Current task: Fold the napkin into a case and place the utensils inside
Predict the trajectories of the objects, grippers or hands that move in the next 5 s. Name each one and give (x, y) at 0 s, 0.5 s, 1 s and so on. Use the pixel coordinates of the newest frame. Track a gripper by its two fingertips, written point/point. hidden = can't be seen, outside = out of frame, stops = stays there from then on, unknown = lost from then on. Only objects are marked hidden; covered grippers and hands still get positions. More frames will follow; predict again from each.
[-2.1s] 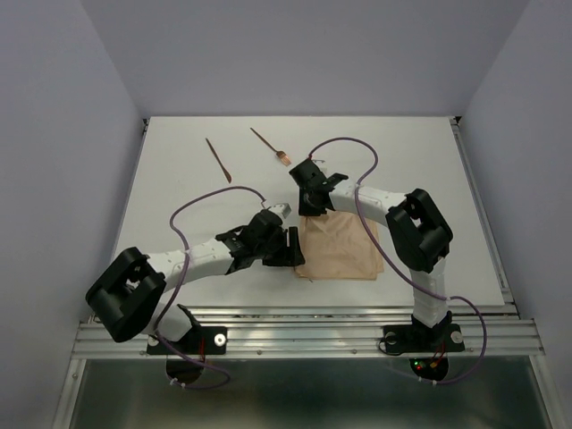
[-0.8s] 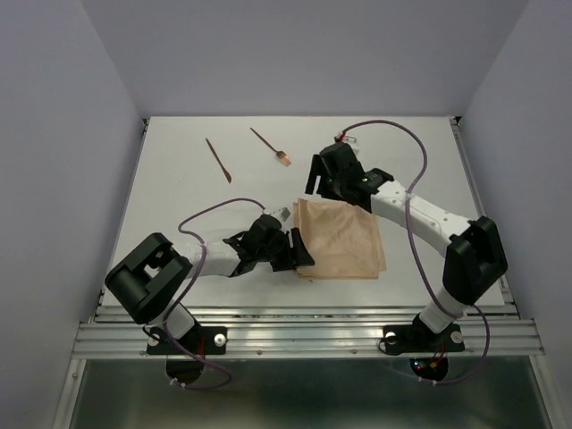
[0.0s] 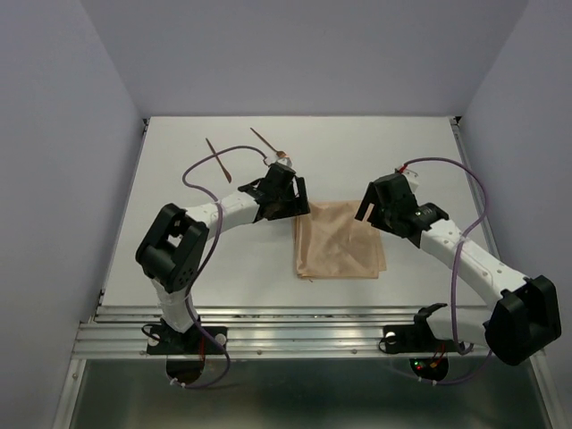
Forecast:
left gripper: (309, 213)/(296, 215) (305, 210)/(295, 213) (301, 208)/(294, 211) (299, 205)/(295, 207) (297, 201)/(294, 203) (298, 202)/(295, 204) (298, 203)/(295, 204) (299, 204)/(294, 206) (298, 206)/(293, 207) stops
right gripper: (357, 219)/(372, 224) (358, 222)/(373, 227) (359, 225)/(374, 229) (365, 224)/(378, 228) (373, 230)/(382, 234) (374, 239)/(380, 244) (372, 228)/(378, 233) (368, 213)/(374, 218) (366, 209)/(371, 212) (365, 204)/(369, 206) (362, 199)/(367, 201)

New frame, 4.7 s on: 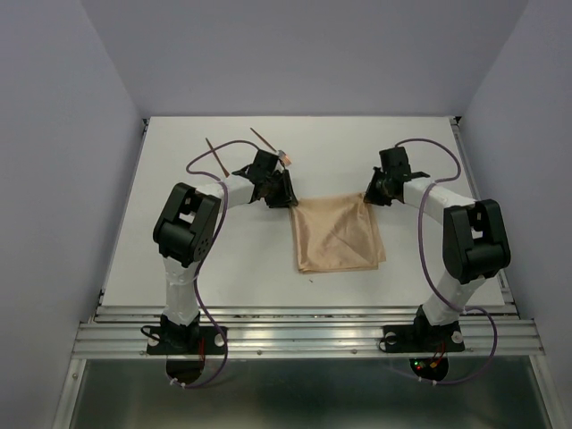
tan cloth napkin: (337, 233) (337, 231) (339, 227) (341, 223) (341, 223) (337, 225) (326, 234) (327, 239) (319, 239) (295, 239) (295, 239)
left gripper: (298, 205)/(290, 206) (297, 205)/(289, 206) (296, 205)/(288, 207) (295, 204)/(286, 206) (292, 197)/(283, 199) (295, 191)/(286, 193) (326, 191)/(316, 191) (353, 204)/(344, 202) (340, 207)/(331, 205) (329, 203)/(320, 201) (342, 210)/(332, 208)
right gripper: (364, 200)/(368, 203) (361, 198)/(366, 200) (358, 190)/(366, 194) (359, 183)/(370, 188) (370, 198)/(378, 203) (375, 220)/(381, 224) (369, 242)/(374, 246) (371, 243)/(376, 247) (360, 234)/(364, 237) (339, 235)/(344, 238) (359, 232)/(364, 236)

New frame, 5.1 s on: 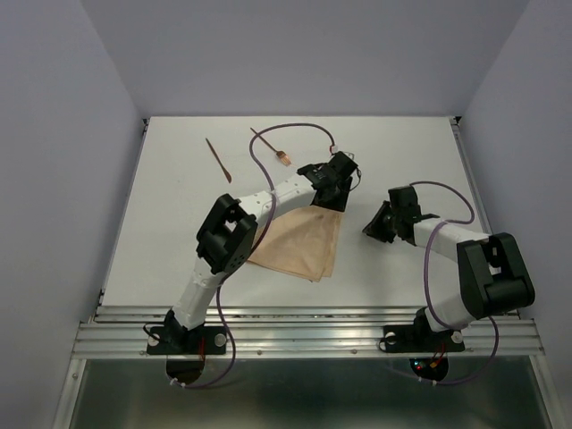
left gripper: (344, 211)/(334, 209) (343, 210)/(335, 208) (343, 212)/(337, 210) (340, 210)/(335, 209) (337, 210)/(331, 209) (336, 208)/(330, 208) (334, 206)/(329, 205) (333, 204)/(327, 202) (336, 203)/(328, 202) (303, 216)/(296, 215) (265, 232)/(261, 232)
right gripper: (363, 231)/(368, 236) (358, 229)/(363, 234) (351, 218)/(356, 224) (342, 211)/(347, 216) (338, 208)/(342, 213) stops

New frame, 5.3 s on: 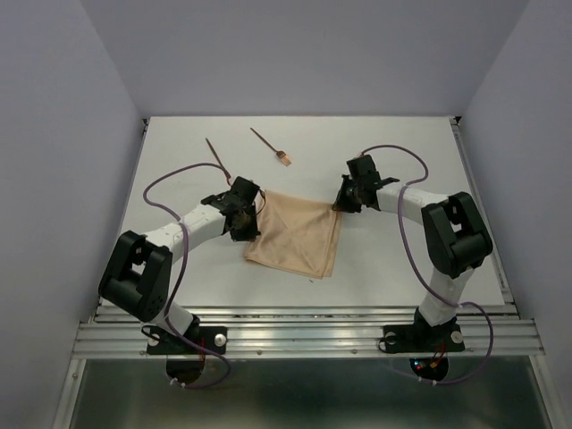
left gripper: (256, 240)/(252, 240) (256, 242)/(252, 244) (255, 250)/(252, 252) (260, 262)/(256, 264) (270, 257)/(266, 259) (291, 223)/(287, 225) (318, 201)/(314, 202) (325, 201)/(322, 201) (321, 203)/(318, 203) (319, 206)/(316, 206) (319, 207)/(316, 207)
right gripper: (333, 207)/(336, 211) (334, 207)/(338, 211) (335, 207)/(339, 211) (336, 207)/(339, 211) (336, 204)/(341, 208) (337, 206)/(346, 209) (339, 216)/(351, 220) (335, 207)/(348, 211) (332, 208)/(346, 211) (330, 206)/(342, 209) (331, 206)/(339, 208)

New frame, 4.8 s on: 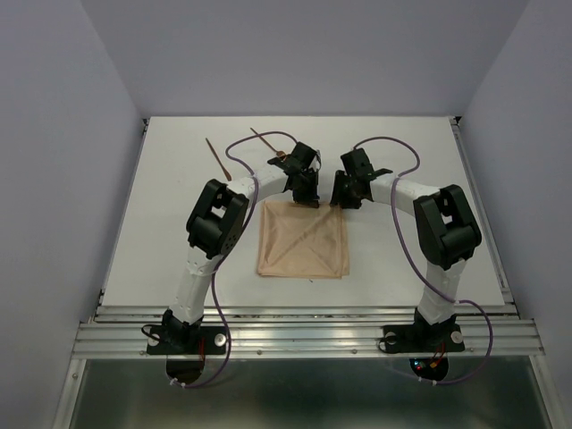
left gripper: (319, 207)/(316, 207) (319, 207)/(316, 207) (320, 206)/(316, 206) (319, 206)/(315, 206) (314, 207)/(310, 207) (305, 211)/(301, 211) (306, 215)/(303, 215) (301, 210)/(298, 210) (297, 217)/(293, 217) stops
right gripper: (330, 206)/(340, 207) (333, 206)/(337, 208) (332, 202)/(336, 204) (320, 201)/(324, 203) (315, 203)/(319, 205) (315, 202)/(319, 205) (315, 202)/(319, 205) (315, 202)/(319, 205) (314, 202)/(318, 205) (309, 203)/(313, 206) (302, 202)/(307, 205)

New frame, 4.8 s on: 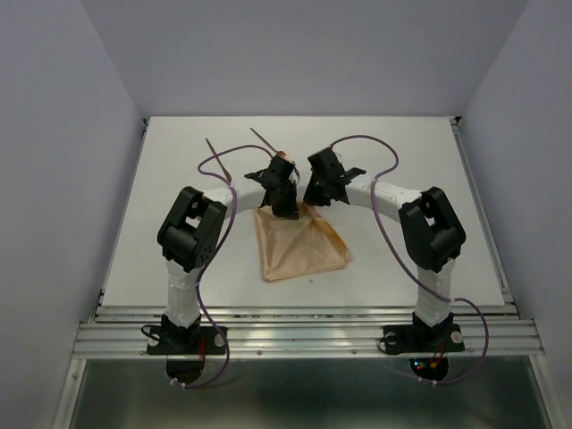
left gripper: (299, 218)/(295, 218) (299, 218)/(295, 218) (300, 218)/(296, 218) (300, 217)/(297, 217) (297, 217)/(293, 217) (298, 218)/(293, 219) (310, 223)/(301, 227) (316, 224)/(304, 229) (324, 230)/(308, 233) (335, 238)/(313, 240) (335, 239)/(318, 241)
right gripper: (303, 202)/(307, 205) (301, 203)/(305, 207) (299, 204)/(304, 208) (299, 203)/(303, 207) (301, 202)/(305, 205) (303, 202)/(307, 206) (305, 206)/(310, 209) (320, 211)/(325, 215) (329, 214)/(333, 218) stops

